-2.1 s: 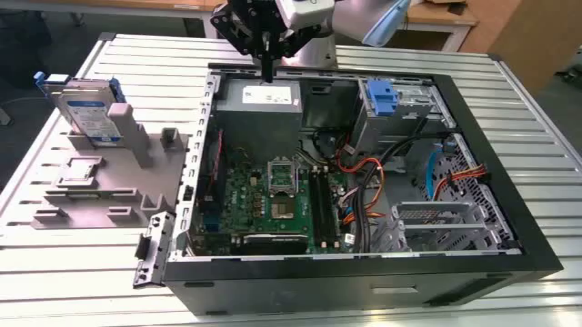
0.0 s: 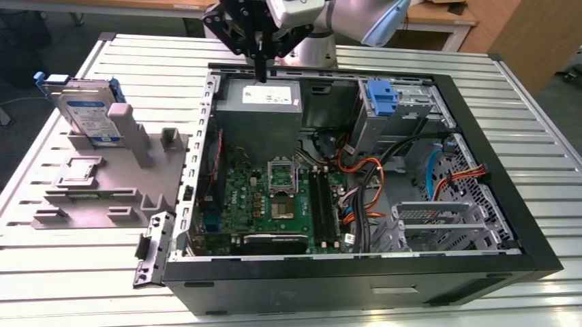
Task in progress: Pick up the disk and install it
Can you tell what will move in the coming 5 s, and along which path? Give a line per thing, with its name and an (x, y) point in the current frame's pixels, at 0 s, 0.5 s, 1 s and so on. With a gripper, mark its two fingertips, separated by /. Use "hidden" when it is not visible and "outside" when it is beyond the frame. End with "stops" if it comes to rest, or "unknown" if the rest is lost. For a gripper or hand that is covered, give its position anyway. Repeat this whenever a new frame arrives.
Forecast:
gripper: (264, 80)/(264, 80) (254, 80)/(254, 80) (253, 80)/(252, 80) (252, 80)/(252, 80) (251, 80)/(251, 80) (249, 80)/(249, 80) (243, 79)/(243, 79) (241, 78)/(240, 78) stops

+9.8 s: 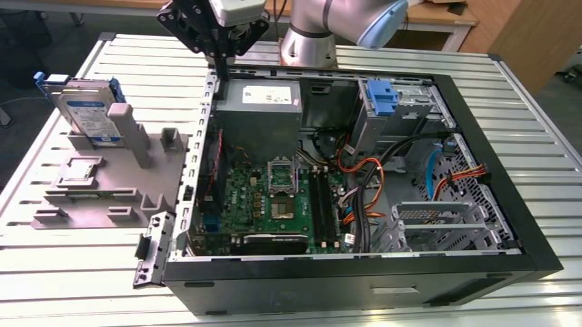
gripper: (227, 78)/(227, 78) (226, 78)/(226, 78) (226, 78)/(226, 78) (224, 78)/(224, 78) (222, 78)/(222, 78) (222, 78)/(221, 78) (220, 77)/(220, 77) (218, 77)/(218, 77) (218, 77)/(218, 77) (210, 77)/(210, 77) (209, 77)/(209, 77)

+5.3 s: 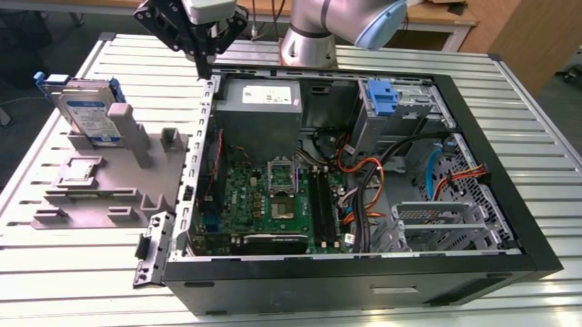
gripper: (209, 77)/(209, 77) (202, 77)/(202, 77) (201, 77)/(201, 77) (200, 77)/(200, 77) (199, 77)/(198, 77) (198, 76)/(198, 76) (198, 76)/(198, 76) (198, 75)/(198, 75) (198, 75)/(198, 75) (198, 73)/(198, 73) (190, 70)/(190, 70)

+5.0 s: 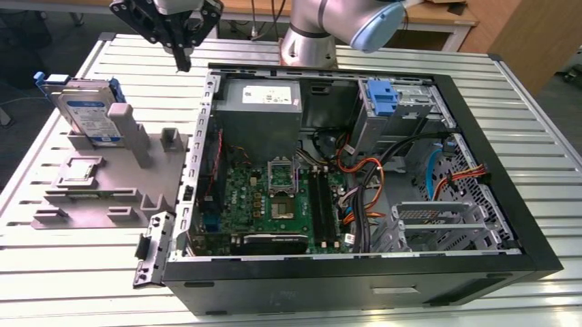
gripper: (190, 70)/(190, 70) (174, 69)/(174, 69) (162, 69)/(162, 69) (149, 69)/(149, 69) (148, 69)/(148, 69) (147, 69)/(147, 69) (145, 69)/(145, 69) (142, 69)/(142, 69) stops

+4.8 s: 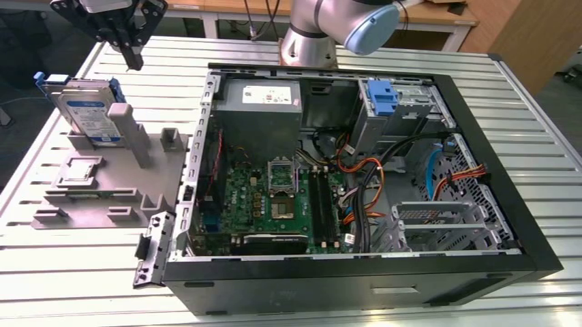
gripper: (140, 69)/(140, 69) (139, 69)/(139, 69) (138, 69)/(138, 69) (137, 69)/(137, 69) (134, 69)/(134, 69) (129, 69)/(129, 69) (128, 69)/(128, 69) stops

